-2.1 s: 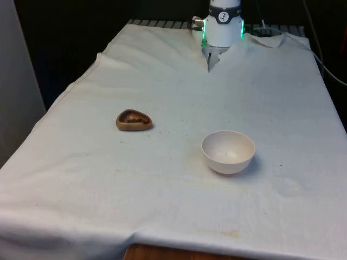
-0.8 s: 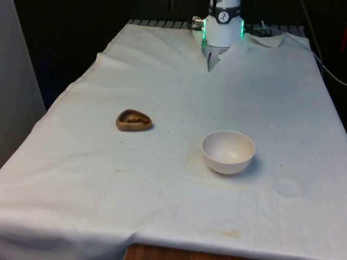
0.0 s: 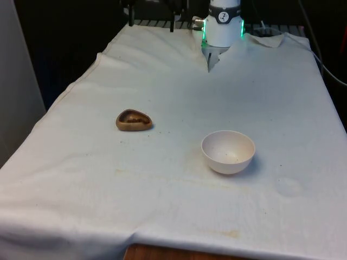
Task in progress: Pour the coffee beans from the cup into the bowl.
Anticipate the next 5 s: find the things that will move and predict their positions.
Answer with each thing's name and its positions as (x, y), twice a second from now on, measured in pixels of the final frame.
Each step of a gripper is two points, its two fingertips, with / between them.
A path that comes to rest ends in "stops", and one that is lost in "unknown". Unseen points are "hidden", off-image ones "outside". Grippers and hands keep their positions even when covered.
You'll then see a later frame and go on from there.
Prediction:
black robot gripper: (131, 25)/(172, 31) (117, 37)/(156, 44) (106, 50)/(144, 58) (97, 62)/(134, 68) (96, 75)/(132, 80) (97, 88)/(131, 93) (96, 98)/(130, 102) (94, 108)/(128, 111) (91, 114)/(124, 116) (93, 116)/(124, 116) (95, 118)/(125, 117)

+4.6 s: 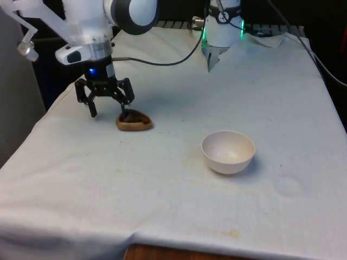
brown wooden cup: (133, 120) (133, 120) (130, 120) (125, 120) (125, 118) (124, 110) (126, 99) (130, 88) (135, 82) (142, 82) (149, 83)
coffee beans: (136, 120) (136, 120) (132, 120) (128, 119) (127, 117) (127, 109) (127, 103) hidden hidden hidden hidden
black robot gripper: (94, 116)/(125, 116) (95, 118)/(125, 117) (101, 120)/(120, 119) (107, 122)/(114, 121) (107, 120)/(113, 118) (106, 113)/(112, 111) (106, 102)/(113, 101) (109, 92)/(116, 90) (114, 85)/(122, 84) (121, 83)/(129, 83) (126, 84)/(135, 83)

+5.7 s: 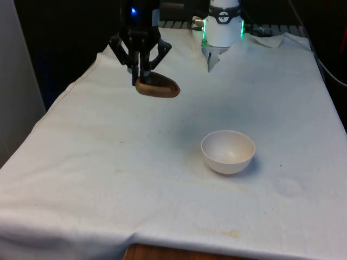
brown wooden cup: (157, 86) (166, 88) (175, 90) (183, 92) (187, 93) (192, 94) (200, 100) (198, 106) (194, 109) (193, 110) (202, 110)
black robot gripper: (134, 85)/(143, 84) (143, 86)/(152, 86) (152, 88)/(162, 88) (160, 89)/(170, 90) (164, 90)/(174, 90) (169, 90)/(178, 90) (177, 96)/(186, 96) (176, 102)/(184, 102) (173, 103)/(181, 104) (173, 102)/(181, 104) (184, 101)/(190, 103)

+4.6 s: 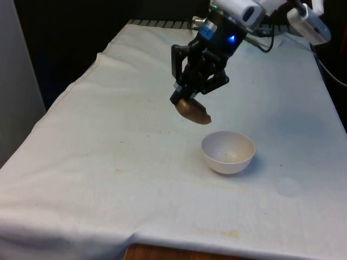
brown wooden cup: (192, 110) (205, 111) (214, 111) (214, 111) (215, 109) (218, 107) (218, 105) (219, 103) (221, 100) (224, 96) (228, 92)
coffee beans: hidden hidden hidden hidden hidden (229, 147) (228, 150) (228, 152) (227, 155) stops
black robot gripper: (173, 102)/(181, 104) (187, 100)/(193, 103) (198, 99)/(204, 102) (201, 99)/(207, 102) (203, 95)/(208, 99) (207, 92)/(211, 96) (210, 89)/(214, 93) (213, 87)/(217, 91) (217, 83)/(221, 88) (221, 78)/(225, 83) (227, 74)/(229, 79)

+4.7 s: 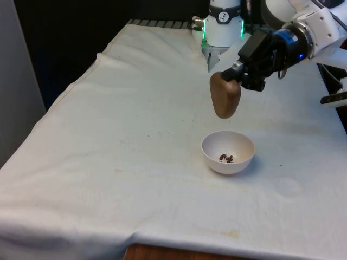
brown wooden cup: (225, 95) (230, 91) (234, 87) (237, 83) (239, 80) (239, 77) (238, 79) (236, 78) (232, 78) (219, 81) (204, 85)
black robot gripper: (223, 76)/(226, 82) (229, 72)/(232, 77) (234, 67)/(236, 73) (239, 63)/(241, 69) (243, 59)/(244, 65) (244, 56)/(245, 62) (240, 58)/(242, 64) (237, 57)/(239, 64) (231, 57)/(234, 64) (218, 59)/(220, 66) (200, 63)/(203, 70)

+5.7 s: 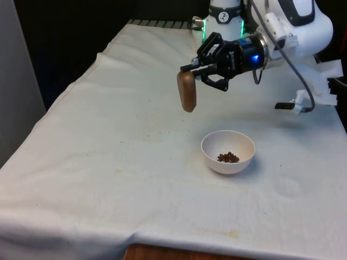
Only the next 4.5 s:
brown wooden cup: (187, 91) (177, 86) (166, 81) (157, 82) (150, 80) (149, 79) (149, 78) (150, 76) (151, 76) (152, 75)
black robot gripper: (181, 69)/(184, 76) (170, 64)/(173, 71) (158, 60)/(162, 66) (149, 61)/(152, 67) (142, 60)/(146, 66) (141, 59)/(145, 65) (141, 58)/(145, 64) (141, 57)/(145, 63) stops

